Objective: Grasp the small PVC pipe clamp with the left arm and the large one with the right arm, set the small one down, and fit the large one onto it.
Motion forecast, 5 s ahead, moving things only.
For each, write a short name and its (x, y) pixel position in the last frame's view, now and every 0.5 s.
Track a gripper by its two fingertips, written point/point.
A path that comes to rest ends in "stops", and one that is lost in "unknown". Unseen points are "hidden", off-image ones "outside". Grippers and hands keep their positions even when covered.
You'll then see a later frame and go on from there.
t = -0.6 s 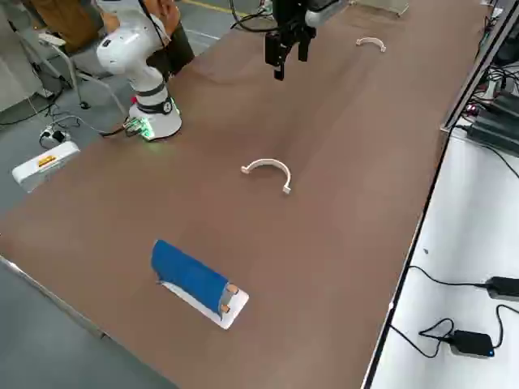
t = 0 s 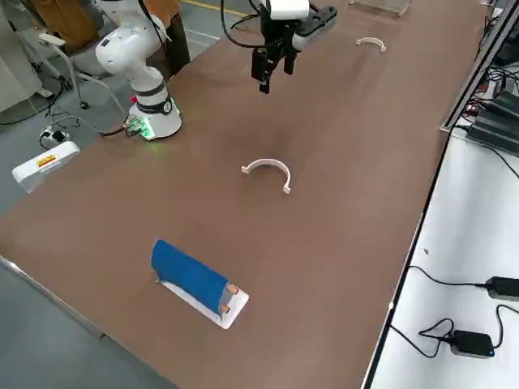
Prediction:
large white pipe clamp: (267, 175) (267, 175) (267, 175) (267, 175) (267, 175) (266, 176) (265, 177) (277, 160) (288, 144) (305, 120) (330, 84)
small white pipe clamp: (371, 44) (371, 44) (371, 44) (371, 44) (371, 44) (373, 42) (375, 40) hidden hidden hidden (328, 96)
left gripper: (264, 92)/(289, 74) (270, 120)/(292, 102) (276, 148)/(295, 131) (277, 164)/(292, 149) (274, 171)/(287, 160) (274, 171)/(283, 164) (276, 169)/(279, 165) (288, 152)/(291, 148) (300, 135)/(303, 131) (317, 111)/(320, 107) (341, 77)/(344, 73)
right gripper: outside outside (378, 31)/(400, 16) (376, 35)/(392, 24) (372, 43)/(378, 37) (374, 42)/(377, 38) (377, 38)/(379, 35) (360, 58)/(362, 55) (342, 79)/(345, 75) (331, 91)/(334, 88) (330, 93)/(333, 89)

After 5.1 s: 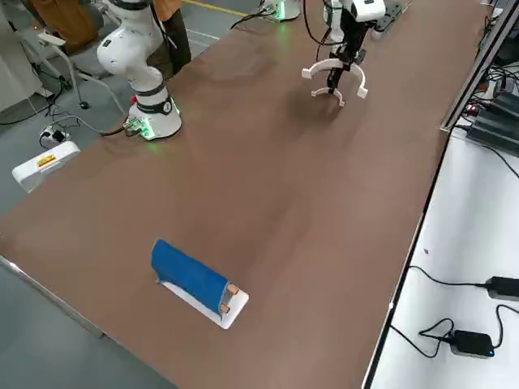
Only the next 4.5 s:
large white pipe clamp: (335, 77) (338, 72) (341, 68) (340, 71) (336, 79) (332, 88) (331, 92) stops
left gripper: (345, 70)/(349, 66) (347, 66)/(350, 62) (350, 62)/(352, 58) (348, 65)/(350, 62) (343, 74)/(346, 71) (339, 83)/(342, 80) (339, 85)/(345, 79) (341, 83)/(353, 72) (330, 80)/(347, 66) (319, 78)/(342, 61)

